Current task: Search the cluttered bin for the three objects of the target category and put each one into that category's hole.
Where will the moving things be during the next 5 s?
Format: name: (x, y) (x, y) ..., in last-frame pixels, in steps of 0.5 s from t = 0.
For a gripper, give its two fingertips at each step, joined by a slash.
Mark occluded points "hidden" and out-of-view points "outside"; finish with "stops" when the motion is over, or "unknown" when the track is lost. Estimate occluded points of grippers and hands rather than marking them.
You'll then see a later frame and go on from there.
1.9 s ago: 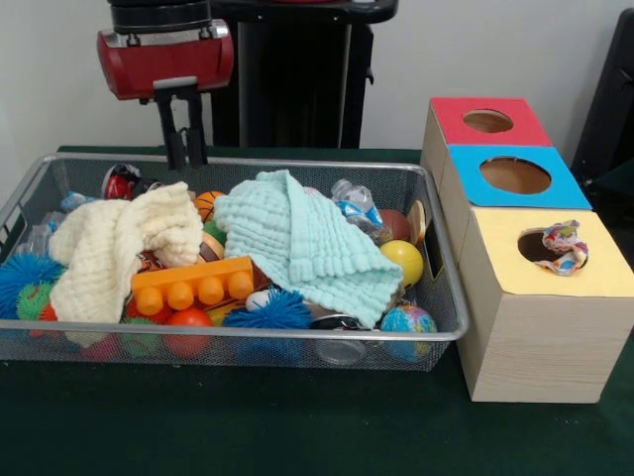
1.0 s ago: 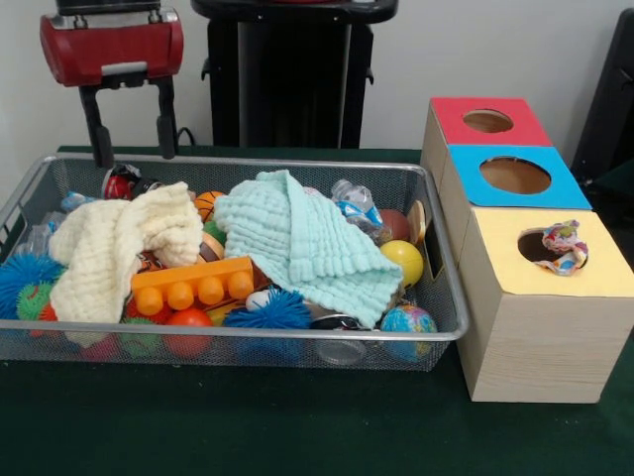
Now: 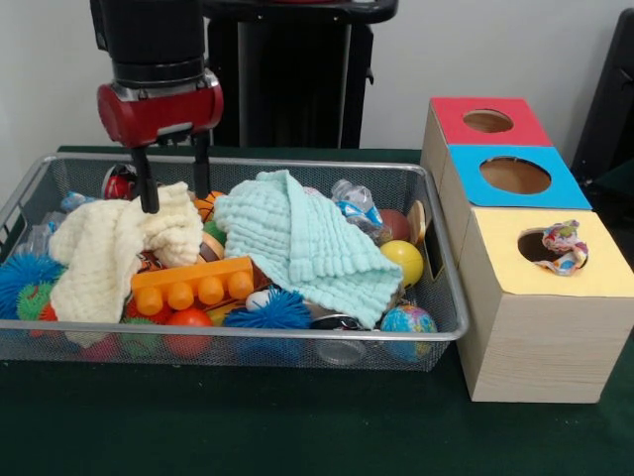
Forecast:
cream cloth: (119, 250) (119, 250) (119, 250) (119, 250) (119, 252) (119, 254) (118, 253) (117, 253) (119, 233) (183, 203) (266, 178)
gripper: (194, 200)/(158, 212) (182, 195)/(149, 207) (147, 199)/(114, 210) (158, 218)/(126, 230) (172, 231)/(143, 244) (174, 233)/(145, 247) (158, 240)/(158, 240) (157, 240)/(157, 240) (158, 202)/(158, 202) (217, 142)/(217, 142) (294, 111)/(294, 111)

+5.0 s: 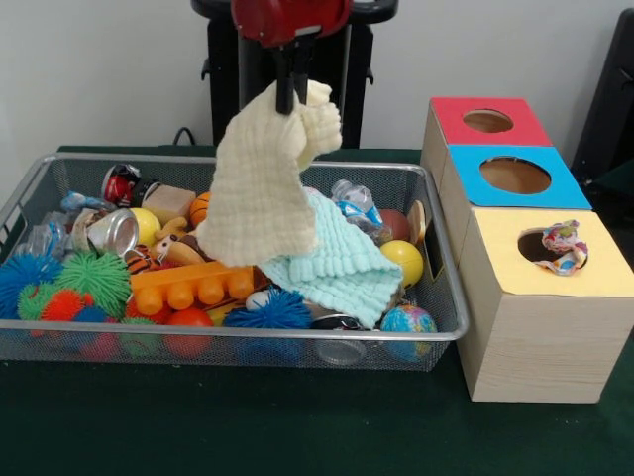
cream cloth: (266, 178) (268, 181) (266, 187) (255, 199) (229, 201) (183, 206) (136, 213) (112, 229) (98, 245) (96, 252) (96, 253)
gripper: (294, 111)/(294, 111) (298, 112)/(298, 112) (290, 125)/(290, 125) (263, 141)/(263, 141) (205, 153)/(205, 153) (155, 165)/(155, 165) (100, 171)/(100, 171) (82, 169)/(66, 172) (109, 170)/(70, 177) (205, 154)/(170, 165) (329, 168)/(304, 182)

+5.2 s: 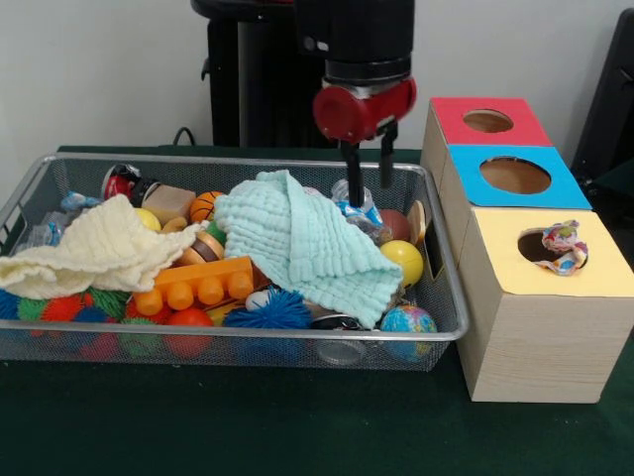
mint green cloth: (307, 245) (307, 245) (307, 245) (307, 245) (307, 245) (307, 247) (297, 245) (239, 220) (159, 180) (154, 185) (150, 206)
gripper: (373, 185)/(353, 199) (390, 204)/(371, 219) (344, 202)/(322, 215) (315, 202)/(291, 214) (307, 214)/(284, 227) (301, 234)/(301, 234) (290, 224)/(290, 224) (227, 169)/(227, 169) (148, 115)/(148, 115) (142, 122)/(142, 122) (129, 150)/(129, 150)

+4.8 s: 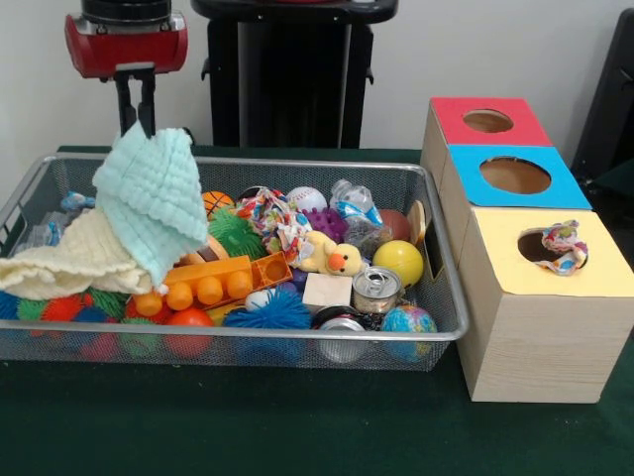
mint green cloth: (152, 197) (149, 218) (129, 235) (130, 238) (147, 245) (157, 248) stops
gripper: (134, 140)/(134, 140) (117, 169)/(117, 169) (93, 193)/(86, 194) (98, 187)/(57, 194) (102, 134)/(58, 138) (183, 112)/(140, 117) (291, 161)/(256, 170) (341, 196)/(312, 207) (314, 197)/(284, 208) (288, 196)/(256, 206) (280, 215)/(249, 225)

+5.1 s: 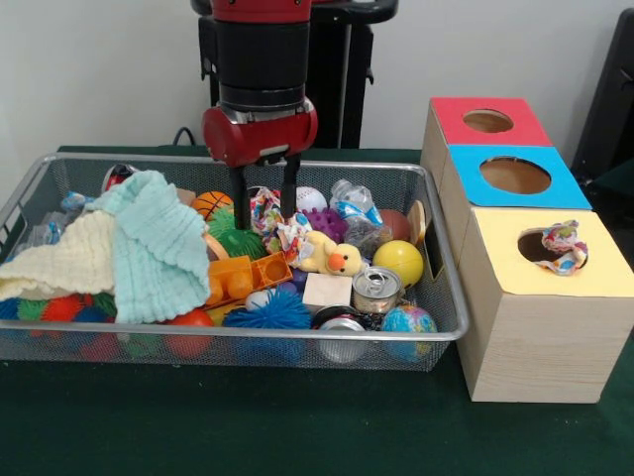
crumpled colorful paper: (286, 230) (286, 231) (287, 232) (287, 234) (288, 239) (283, 233) (277, 210) (307, 181) (368, 163) (475, 147) (610, 166)
gripper: (281, 217)/(249, 227) (290, 225)/(260, 237) (290, 221)/(261, 233) (298, 226)/(271, 239) (294, 238)/(292, 239) (287, 237)/(287, 237) (273, 203)/(273, 203) (306, 170)/(306, 170) (358, 148)/(358, 148) (478, 131)/(478, 131) (620, 152)/(620, 152)

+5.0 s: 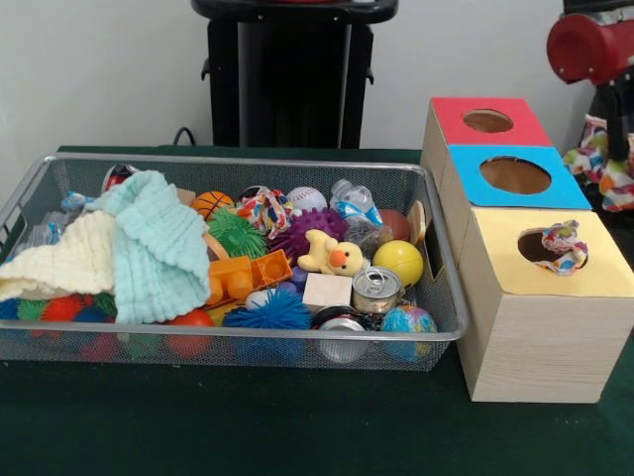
crumpled colorful paper: (610, 166) (586, 207) (503, 227) (494, 230) (520, 229) (551, 222) (573, 210) (566, 219) (545, 245) (545, 248) (541, 244)
gripper: (623, 154)/(623, 154) (591, 196)/(591, 196) (502, 216)/(502, 216) (491, 222)/(491, 222) (526, 219)/(526, 219) (561, 211)/(561, 211) (592, 190)/(592, 190) (579, 206)/(579, 206) (544, 249)/(544, 249) (544, 251)/(544, 251) (565, 243)/(530, 252)

